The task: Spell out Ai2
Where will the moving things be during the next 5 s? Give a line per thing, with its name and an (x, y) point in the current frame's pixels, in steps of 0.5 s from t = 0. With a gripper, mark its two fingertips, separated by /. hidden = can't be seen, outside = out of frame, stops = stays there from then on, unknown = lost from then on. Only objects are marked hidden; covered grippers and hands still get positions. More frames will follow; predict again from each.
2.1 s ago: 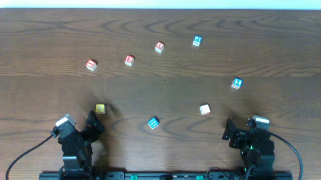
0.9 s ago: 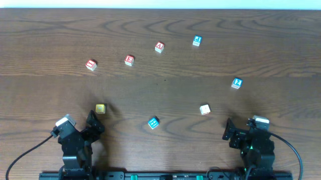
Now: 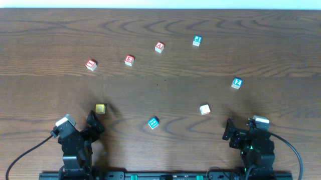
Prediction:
robot's left gripper: (72, 124)/(91, 112) (71, 124)/(91, 112) (68, 117)/(89, 106) (61, 101)/(85, 90) (64, 64)/(88, 56) (75, 64)/(93, 50) (81, 63)/(96, 48) (84, 65)/(98, 49) (84, 68)/(98, 52) (86, 71)/(99, 56) (87, 73)/(97, 61)

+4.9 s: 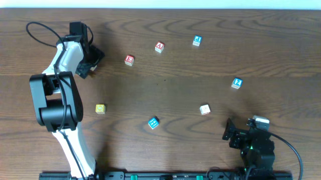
robot's left gripper: (86, 73)/(98, 59) (89, 71)/(95, 63) (90, 69)/(94, 64) (91, 69)/(95, 65) (116, 52)/(121, 50) (158, 59)/(164, 59) (162, 74)/(167, 76) (163, 77)/(169, 78) (164, 81)/(170, 81) (163, 80)/(169, 81) (160, 80)/(171, 81)

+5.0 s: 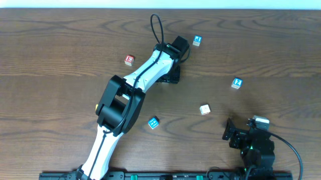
red letter A block: hidden hidden (160, 47) hidden hidden hidden hidden hidden hidden (149, 57) hidden
robot's left gripper: (160, 80)/(171, 81) (160, 66)/(178, 69) (153, 35)/(174, 44) (150, 37)/(169, 45) (152, 41)/(169, 48) (153, 44)/(168, 50) (155, 45)/(164, 49) (157, 45)/(162, 48) (153, 43)/(158, 45) (148, 56)/(154, 57) (146, 51)/(153, 53)

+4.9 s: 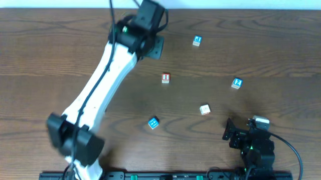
robot's left gripper: (146, 46)/(153, 47) (149, 72)/(155, 72) (153, 74)/(159, 74) (156, 73)/(161, 73) (158, 74)/(164, 74) (153, 74)/(159, 74) (154, 74)/(159, 74) (154, 75)/(159, 74) (155, 78)/(161, 77) (155, 78)/(164, 78) (155, 70)/(165, 70)

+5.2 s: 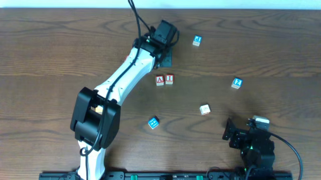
robot's left gripper: (159, 58)/(159, 58) (150, 77)/(150, 77) (151, 81)/(152, 81) (154, 79)/(154, 79) (155, 76)/(155, 76) (154, 78)/(154, 78) (154, 79)/(155, 79) (154, 79)/(155, 79) (121, 49)/(122, 48) (71, 29)/(100, 22) (63, 27)/(95, 19)

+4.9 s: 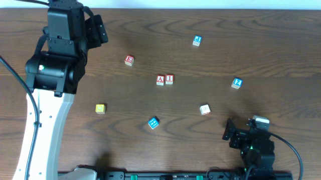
robot's left gripper: (62, 28)/(94, 20) (63, 26)/(95, 18) (65, 24)/(97, 17) (73, 25)/(103, 19) (74, 24)/(104, 18) (74, 24)/(104, 18) (74, 24)/(104, 18) (74, 24)/(104, 18) (74, 24)/(104, 18) (74, 24)/(104, 18) (62, 33)/(92, 26)
robot's right gripper: (229, 120)/(254, 125) (231, 111)/(252, 119) (236, 100)/(254, 108) (240, 84)/(260, 96) (228, 71)/(251, 80) (226, 77)/(248, 84) (229, 79)/(250, 86) (230, 82)/(244, 86) (234, 82)/(240, 84) (233, 81)/(238, 83) (205, 57)/(210, 58)

